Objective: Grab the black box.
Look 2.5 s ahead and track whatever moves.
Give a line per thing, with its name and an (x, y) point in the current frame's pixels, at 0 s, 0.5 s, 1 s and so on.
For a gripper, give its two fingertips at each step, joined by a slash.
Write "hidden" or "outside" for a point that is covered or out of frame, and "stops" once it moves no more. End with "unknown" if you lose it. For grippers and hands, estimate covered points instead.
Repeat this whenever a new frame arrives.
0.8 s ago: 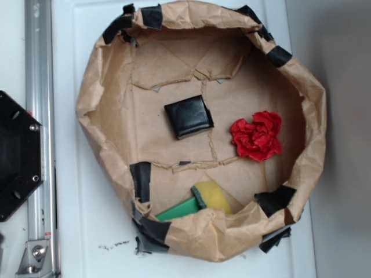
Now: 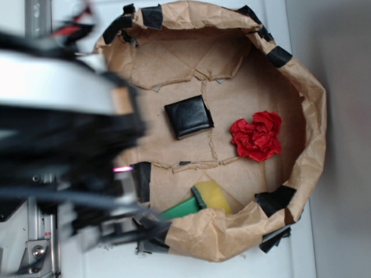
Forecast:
robot gripper: (81, 162)/(125, 153) (150, 119)/(195, 115) (164, 110)/(209, 108) (171, 118)/(218, 114) (174, 118)/(216, 114) (155, 88)/(197, 87)

